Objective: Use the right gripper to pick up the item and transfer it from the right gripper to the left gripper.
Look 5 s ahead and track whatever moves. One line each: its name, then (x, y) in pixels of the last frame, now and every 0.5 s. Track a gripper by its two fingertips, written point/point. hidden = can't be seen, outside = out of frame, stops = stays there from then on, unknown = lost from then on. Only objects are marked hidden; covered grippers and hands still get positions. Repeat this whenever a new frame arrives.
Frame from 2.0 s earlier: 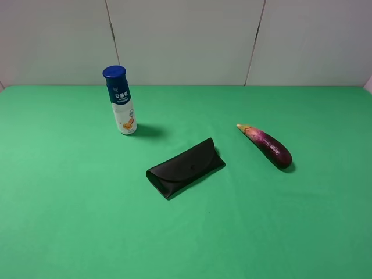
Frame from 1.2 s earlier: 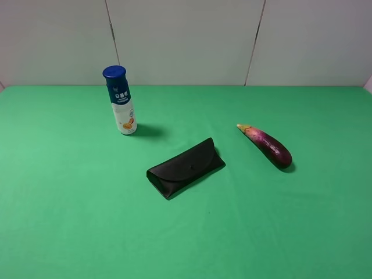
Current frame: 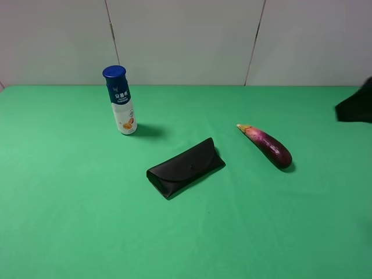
purple eggplant: (269, 146) (269, 146) (269, 146) (269, 146) (269, 146) (268, 146) (267, 146) (269, 147) (278, 130) (289, 112) (289, 110)
right gripper: (338, 117)/(363, 102) (294, 145)/(319, 129) (267, 149)/(296, 134) (260, 160)/(293, 145) (262, 170)/(295, 155) (264, 172)/(294, 157) (272, 169)/(286, 159) (273, 169)/(288, 159) (282, 154)/(297, 143) (293, 139)/(308, 125) (295, 139)/(309, 123)

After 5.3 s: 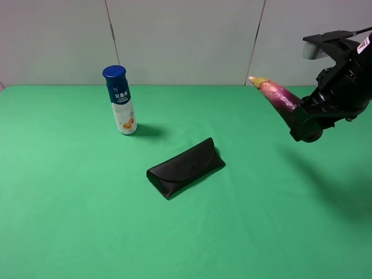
purple eggplant: (289, 109) (261, 120) (241, 137) (224, 153) (223, 154) (220, 155) (217, 155) (214, 155) (212, 154) stops
left gripper: outside outside outside outside outside (35, 176)/(4, 119) (73, 175)/(49, 117) (110, 173)/(95, 116) (144, 176)/(137, 118) (167, 181)/(166, 124) (176, 174)/(176, 127)
right gripper: (296, 139)/(310, 121) (276, 153)/(286, 127) (263, 169)/(272, 139) (251, 183)/(259, 150) (251, 184)/(259, 151) (248, 185)/(256, 152) (245, 186)/(254, 152) (243, 187)/(252, 153) (240, 186)/(249, 152) stops

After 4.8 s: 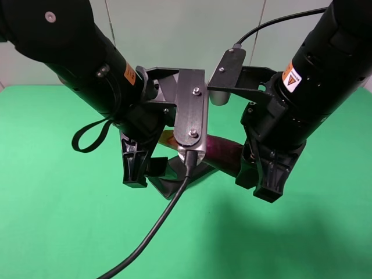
purple eggplant: (212, 152) (212, 152) (214, 153) (217, 155) (218, 154) (220, 153) (224, 151) (228, 148) stops
left gripper: (176, 177)/(175, 125) (177, 168)/(177, 130) (180, 162)/(180, 136) (181, 161)/(182, 138) (183, 161)/(183, 138) (186, 162)/(186, 138) (189, 161)/(189, 137) stops
right gripper: (238, 185)/(248, 151) (238, 185)/(248, 151) (242, 187)/(252, 152) (244, 187)/(254, 152) (238, 191)/(254, 145) (233, 192)/(255, 138) (252, 185)/(275, 132) (285, 174)/(310, 125) (313, 189)/(351, 138) (359, 199)/(369, 147) outside

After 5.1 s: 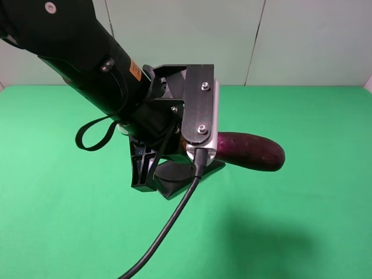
purple eggplant: (228, 148) (229, 148) (229, 145) (208, 127) (154, 96) (95, 84) (28, 109) (13, 101) (5, 101) (46, 119) (70, 129)
left gripper: (190, 160)/(190, 135) (190, 160)/(190, 135) (191, 159)/(189, 134) (173, 151)/(165, 123) (121, 131)/(106, 100) (66, 128)/(50, 95) (5, 156)/(0, 125) (0, 148)/(0, 127) (0, 138)/(0, 122) (38, 153)/(22, 141) (65, 157)/(49, 146)

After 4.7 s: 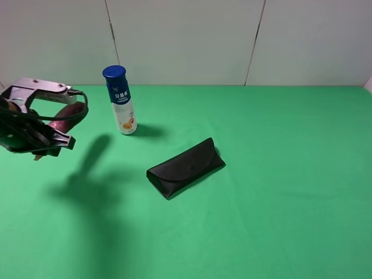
purple eggplant: (63, 124) (76, 133) (80, 145) stops
left gripper: (57, 153)/(41, 143) (70, 160)/(56, 149) (76, 163)/(52, 152) (87, 165)/(41, 152) (70, 165)/(26, 151) (21, 148)/(1, 135) outside outside outside outside outside

